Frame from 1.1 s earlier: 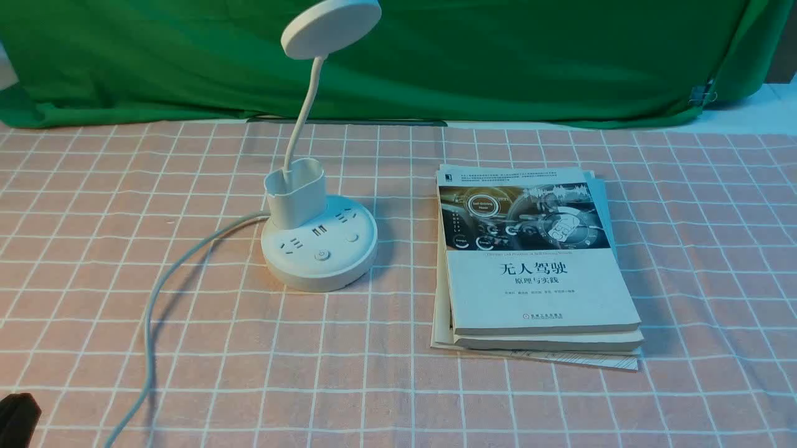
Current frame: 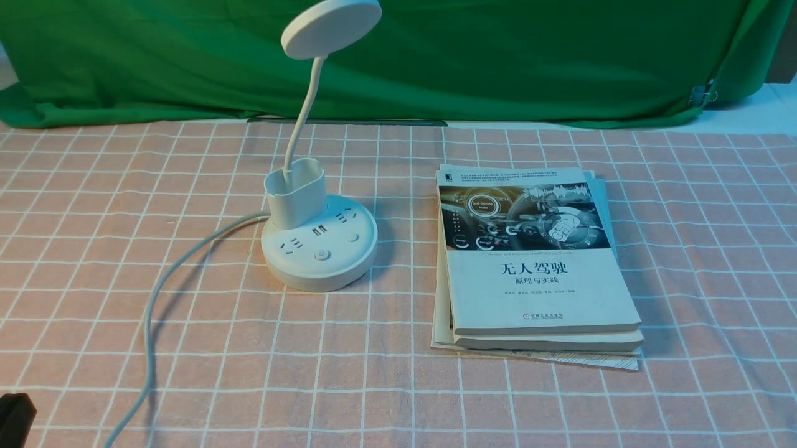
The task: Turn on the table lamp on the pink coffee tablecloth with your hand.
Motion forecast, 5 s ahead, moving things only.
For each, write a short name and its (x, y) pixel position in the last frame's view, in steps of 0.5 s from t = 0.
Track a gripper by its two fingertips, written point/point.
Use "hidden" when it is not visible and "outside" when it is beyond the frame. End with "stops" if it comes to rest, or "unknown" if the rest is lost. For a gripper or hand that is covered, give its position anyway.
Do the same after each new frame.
robot's left gripper: (16, 403)/(19, 403) outside outside (151, 257)/(154, 256) (341, 225)/(343, 225) (355, 235)/(356, 236) (358, 238)/(359, 239) (369, 222)/(371, 222) (262, 308)/(264, 309) (121, 310)/(123, 311) (19, 301)/(22, 301)

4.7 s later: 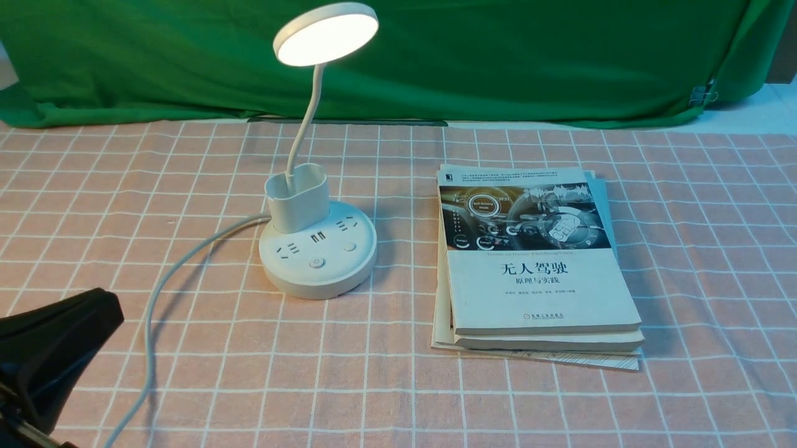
robot's left gripper: (108, 309)/(111, 311) outside (13, 403)/(17, 403) (25, 404)/(31, 405) (24, 404)/(32, 405) stops

